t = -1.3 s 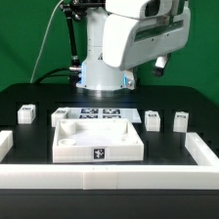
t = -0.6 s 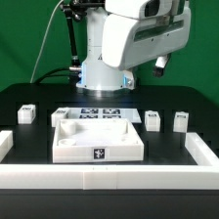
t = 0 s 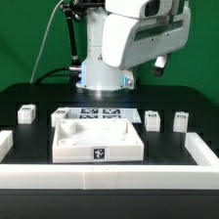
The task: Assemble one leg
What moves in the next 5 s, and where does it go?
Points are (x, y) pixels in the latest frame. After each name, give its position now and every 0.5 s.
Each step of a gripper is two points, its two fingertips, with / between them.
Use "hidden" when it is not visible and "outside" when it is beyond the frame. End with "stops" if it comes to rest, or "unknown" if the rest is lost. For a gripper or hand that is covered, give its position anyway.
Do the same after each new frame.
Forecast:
white square tabletop: (98, 141) (98, 141) (98, 141) (98, 141) (98, 141) (98, 141) (98, 141) (98, 141) (107, 144) (121, 147) (135, 149)
robot gripper: (132, 89)/(157, 76) (124, 96)/(141, 84) (116, 104)/(125, 91) (108, 111)/(110, 99) (101, 120)/(103, 107) (93, 128)/(96, 114) (90, 130)/(92, 120) (89, 128)/(90, 124) (98, 128)/(98, 126) (112, 131)/(113, 128) (125, 135)/(125, 131)

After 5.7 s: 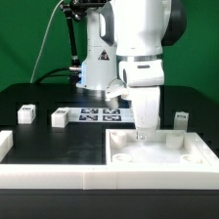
robot gripper: (142, 140)/(142, 136) (142, 144)/(141, 130) (143, 139)/(142, 124) (151, 112)/(151, 100) (147, 113)/(159, 102) (148, 114)/(176, 106) (155, 116)/(189, 110) (157, 114)/(193, 110) (159, 112)/(197, 110) (163, 109)/(202, 109) (163, 112)/(201, 114)

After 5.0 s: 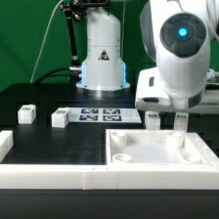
white table leg with tags: (181, 122) (181, 122) (182, 122) (182, 122) (184, 98) (187, 100) (177, 95) (158, 88) (159, 90) (157, 91) (159, 93)
robot gripper: (163, 112)/(201, 114) (164, 118)/(202, 119) (175, 119)/(190, 119) (175, 119)/(190, 119) (176, 99)/(192, 99) (178, 98)/(195, 98) (169, 92)/(186, 91) (149, 83)/(167, 80) (150, 85)/(168, 82) (148, 86)/(168, 83) (149, 88)/(169, 86)

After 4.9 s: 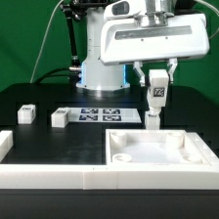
white table leg with tags: (158, 92) (162, 100) (173, 119) (173, 119) (186, 121) (193, 125) (194, 130) (193, 135) (192, 138) stops
robot gripper: (148, 86)/(168, 84) (152, 95)/(173, 93) (162, 113)/(184, 110) (162, 113)/(184, 110) (173, 115)/(197, 110) (180, 119)/(204, 114) (181, 124)/(205, 119) (180, 128)/(204, 124) (177, 131)/(204, 126) (174, 129)/(207, 123) (171, 128)/(210, 121)

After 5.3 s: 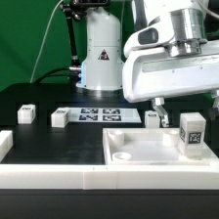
robot gripper: (169, 127)/(212, 119) (170, 129)/(215, 119) (175, 132)/(208, 124) (179, 132)/(204, 127) (177, 130)/(202, 130) (179, 127)/(201, 133) (182, 125)/(207, 135) (179, 128)/(211, 134) (175, 133)/(215, 131) (170, 137)/(217, 128) (179, 137)/(207, 131)

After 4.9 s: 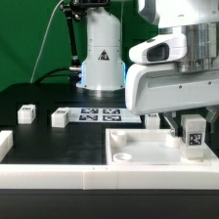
robot gripper: (179, 137)/(207, 131) (179, 136)/(205, 133) (176, 133)/(202, 137) (181, 131)/(200, 139) (185, 129)/(201, 141) (179, 129)/(212, 141) (174, 132)/(217, 139) (174, 135)/(217, 136) (177, 136)/(211, 136) (181, 136)/(205, 137) (179, 135)/(204, 140)

